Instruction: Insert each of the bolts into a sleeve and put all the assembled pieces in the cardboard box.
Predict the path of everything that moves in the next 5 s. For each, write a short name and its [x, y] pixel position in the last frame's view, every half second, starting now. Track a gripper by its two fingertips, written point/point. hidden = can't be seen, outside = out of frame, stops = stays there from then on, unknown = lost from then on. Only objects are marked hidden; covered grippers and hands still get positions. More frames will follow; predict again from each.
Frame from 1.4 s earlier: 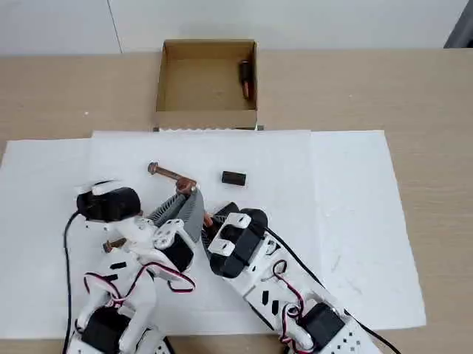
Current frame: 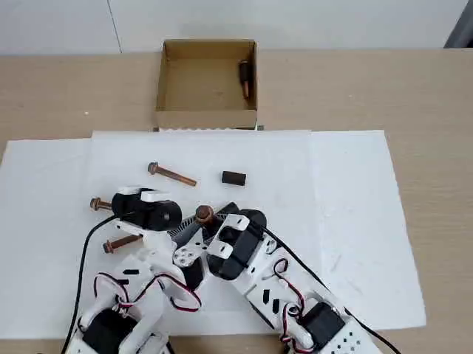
copper flange bolt: [207, 218] [237, 208] [267, 198] [289, 176] hidden hidden hidden hidden hidden hidden hidden
black sleeve: [211, 224] hidden hidden [289, 181] hidden hidden hidden hidden hidden hidden hidden
left gripper: [202, 215]/[209, 219] [172, 204]/[179, 206] [141, 194]/[149, 193] [133, 206]/[140, 205] [136, 210]/[143, 209] stops
right gripper: [204, 229]/[218, 215] [232, 217]/[247, 206] [259, 205]/[275, 197] [279, 182]/[296, 178] [257, 123]/[272, 118] [230, 79]/[243, 74] [221, 77]/[234, 72] [220, 82]/[238, 76] [224, 91]/[242, 85] [229, 100]/[246, 93] [232, 119]/[246, 110]

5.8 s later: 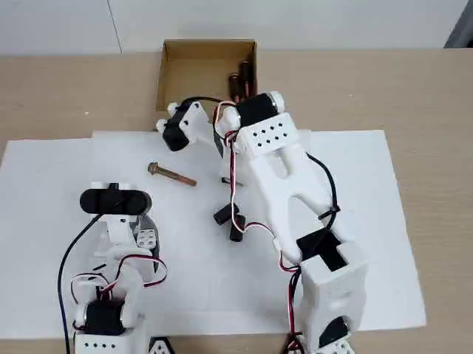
black sleeve: [234, 178] hidden hidden hidden hidden hidden hidden hidden [327, 223] stops
left gripper: [136, 210]/[143, 209] [136, 210]/[143, 209] [136, 210]/[143, 209] [136, 210]/[143, 209] [136, 210]/[143, 209] [136, 210]/[143, 209] [133, 214]/[141, 213] [126, 210]/[134, 209] [112, 203]/[121, 200] [95, 210]/[105, 202] [90, 220]/[101, 208]
right gripper: [231, 174]/[237, 156] [230, 183]/[236, 163] [230, 190]/[236, 168] [231, 186]/[235, 171] [231, 173]/[236, 160] [257, 164]/[267, 154] [289, 200]/[302, 193] [312, 228]/[328, 223] [320, 226]/[336, 221] stops

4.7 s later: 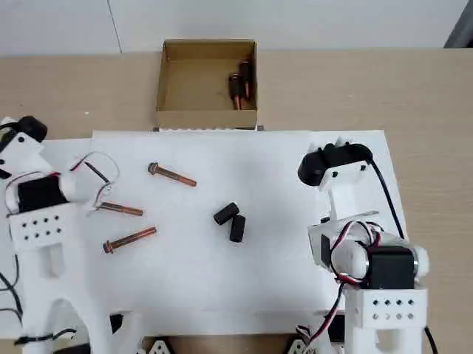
black sleeve: [327, 223] [327, 223] [327, 223] [327, 223] [327, 223] [329, 221] [332, 226] [335, 231] hidden hidden hidden
copper flange bolt: [117, 207] [117, 207] [117, 207] [117, 207] [116, 208] [115, 196] [133, 170] [146, 154] [142, 163] [149, 175] [171, 182]
left gripper: [88, 213]/[98, 204] [91, 222]/[104, 210] [94, 219]/[110, 205] [97, 217]/[116, 202] [98, 215]/[115, 203] [100, 200]/[114, 191] [120, 169]/[131, 162] [137, 147]/[148, 143] [134, 152]/[148, 150] [137, 162]/[150, 158] [157, 169]/[172, 165]
right gripper: [320, 226]/[336, 221] [320, 226]/[336, 221] [320, 226]/[336, 221] [320, 226]/[336, 221] [320, 226]/[336, 221] [321, 225]/[337, 220] [323, 227]/[341, 222] [324, 224]/[343, 220] [311, 211]/[329, 206] [280, 198]/[297, 193] [255, 204]/[272, 197]

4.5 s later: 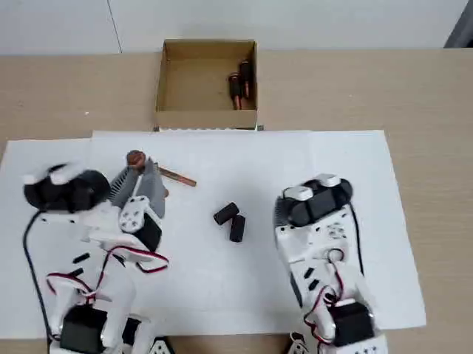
black sleeve: hidden hidden hidden [225, 216] [225, 217] [224, 218] [228, 216] [239, 210] [254, 199] hidden hidden
copper flange bolt: [149, 175] [171, 182] [192, 189] [207, 196] [212, 203] [218, 209] [226, 210] [238, 203] [253, 192] [247, 153] hidden
left gripper: [137, 162]/[150, 158] [157, 169]/[172, 165] [178, 176]/[193, 173] [194, 183]/[210, 180] [202, 188]/[220, 189] [210, 192]/[230, 197] [202, 190]/[221, 196] [171, 178]/[183, 179] [140, 179]/[148, 178] [130, 196]/[138, 195] [131, 202]/[139, 201]
right gripper: [280, 198]/[297, 193] [255, 204]/[272, 197] [230, 211]/[246, 201] [215, 216]/[231, 204] [215, 217]/[231, 206] [216, 219]/[231, 207] [220, 217]/[236, 205] [230, 210]/[247, 199] [244, 198]/[262, 188] [239, 158]/[256, 150] [221, 101]/[236, 93]

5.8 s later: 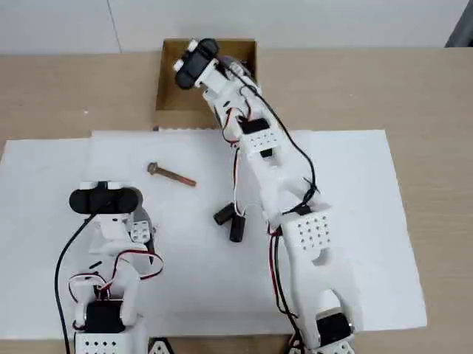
right gripper: [213, 77]/[226, 68] [210, 77]/[227, 49] [210, 73]/[228, 57] [206, 58]/[218, 46] [228, 80]/[243, 71] [235, 124]/[252, 116] [243, 167]/[261, 162] [240, 191]/[259, 187] [233, 209]/[253, 208] [229, 225]/[249, 225] [231, 226]/[248, 227]

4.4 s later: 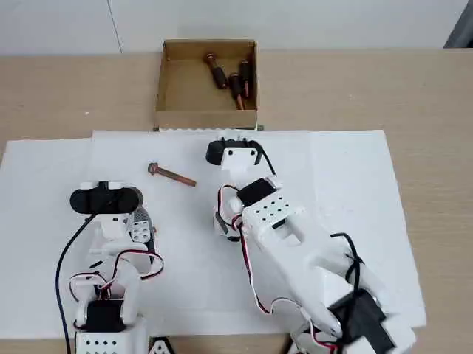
black sleeve: [237, 228] [239, 228] [240, 228] hidden hidden [303, 236] stops
left gripper: [131, 202]/[139, 201] [131, 202]/[139, 201] [131, 202]/[139, 201] [130, 203]/[138, 202] [124, 206]/[133, 206] [106, 206]/[118, 204] [113, 196]/[127, 192] [120, 187]/[135, 179] [128, 177]/[143, 167] [141, 175]/[159, 163] [152, 179]/[174, 164]
right gripper: [228, 224]/[249, 224] [231, 226]/[248, 227] [236, 227]/[251, 228] [257, 225]/[273, 227] [291, 226]/[308, 230] [292, 236]/[313, 239] stops

